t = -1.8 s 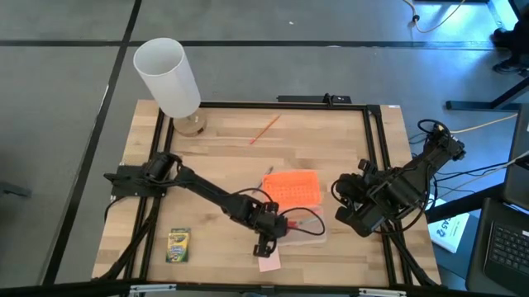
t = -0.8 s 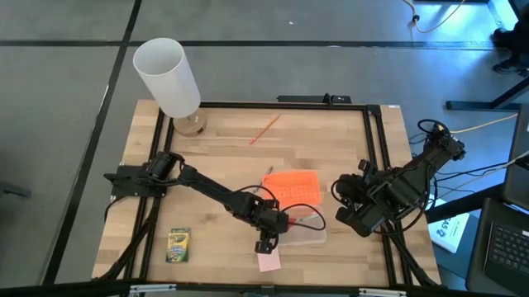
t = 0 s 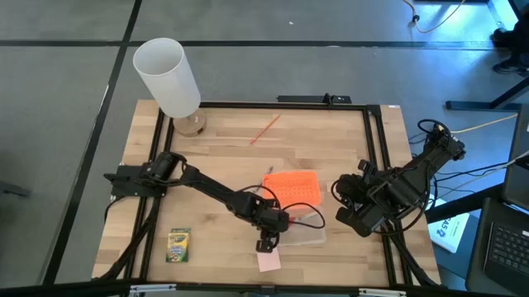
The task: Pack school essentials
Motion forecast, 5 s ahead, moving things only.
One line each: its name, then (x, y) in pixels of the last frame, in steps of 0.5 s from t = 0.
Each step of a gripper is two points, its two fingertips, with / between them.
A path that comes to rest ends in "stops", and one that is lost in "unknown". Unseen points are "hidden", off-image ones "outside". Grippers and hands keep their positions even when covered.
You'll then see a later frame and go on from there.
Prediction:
robot's left gripper: (277, 233)/(277, 234) (277, 233)/(277, 234) (277, 231)/(277, 235) (273, 209)/(273, 214) (234, 190)/(236, 194) (190, 214)/(194, 217) (169, 232)/(174, 235) (170, 239)/(174, 241) (171, 241)/(175, 243) (171, 243)/(176, 245) (166, 244)/(174, 247)
robot's right gripper: (338, 190)/(341, 184) (339, 193)/(341, 187) (339, 193)/(341, 187) (339, 192)/(341, 186) (335, 190)/(337, 184) (320, 206)/(320, 199) (300, 211)/(299, 203) (293, 219)/(291, 212) stops

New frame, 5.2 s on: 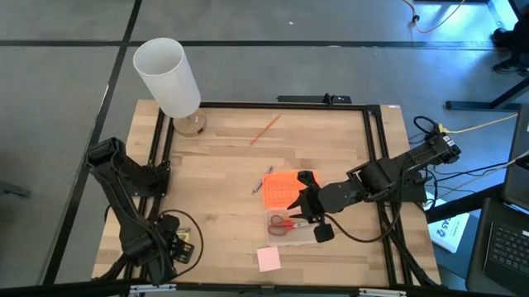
yellow and green crayon box: (178, 245) (178, 245) (178, 245) (178, 245) (178, 245) (178, 245) (179, 244) (185, 239) (199, 232) (218, 225) (237, 219)
robot's left gripper: (165, 244)/(178, 248) (162, 248)/(185, 253) (164, 248)/(186, 252) (169, 241)/(189, 248) (169, 239)/(189, 246) (170, 237)/(189, 245) (173, 237)/(188, 245) (176, 235)/(189, 244) (191, 227)/(202, 237) (218, 221)/(225, 235) (236, 215)/(240, 231)

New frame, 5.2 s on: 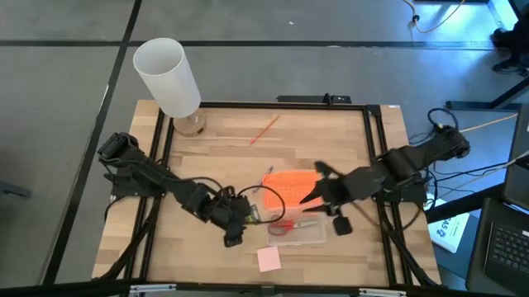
yellow and green crayon box: (245, 216) (264, 205) (277, 211) (284, 222) (284, 224) (283, 224) stops
robot's left gripper: (243, 212)/(246, 228) (265, 199)/(265, 215) (284, 204)/(283, 221) (288, 219)/(286, 235) (287, 219)/(285, 235) (286, 218)/(284, 235) (286, 218)/(283, 237) (286, 217)/(283, 237) (282, 201)/(280, 222) (248, 202)/(247, 223) (250, 227)/(247, 248)
robot's right gripper: (303, 211)/(301, 204) (334, 197)/(332, 190) (342, 194)/(341, 187) (342, 193)/(341, 187) (342, 194)/(341, 187) (341, 194)/(340, 187) (341, 194)/(340, 187) (341, 194)/(340, 187) (341, 194)/(340, 187) (341, 194)/(340, 187) (338, 203)/(336, 196)

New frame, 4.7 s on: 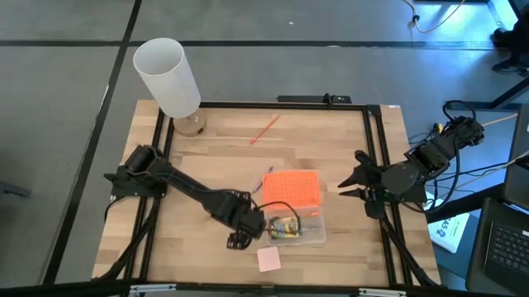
red-handled scissors: (290, 227) (290, 227) (290, 227) (290, 227) (290, 225) (290, 217) (290, 212) stops
yellow and green crayon box: (285, 228) (285, 228) (285, 228) (285, 228) (285, 225) (285, 219) (285, 214) stops
clear pencil case with orange lid: (293, 208) (293, 208) (293, 208) (293, 208) (293, 205) (293, 198) (292, 193) stops
robot's left gripper: (247, 214)/(244, 234) (251, 231)/(248, 253) (249, 244)/(246, 267) (245, 251)/(242, 274) (244, 252)/(241, 275) (245, 252)/(241, 275) (250, 248)/(247, 271) (259, 252)/(258, 274) (261, 253)/(260, 275) (264, 248)/(264, 270) (264, 246)/(265, 271)
robot's right gripper: (340, 194)/(339, 188) (329, 210)/(327, 203) (310, 200)/(309, 195) (295, 190)/(295, 185) (291, 181)/(291, 176) (290, 166)/(290, 162) (291, 171)/(292, 166) (296, 201)/(295, 195) (303, 233)/(300, 227) stops

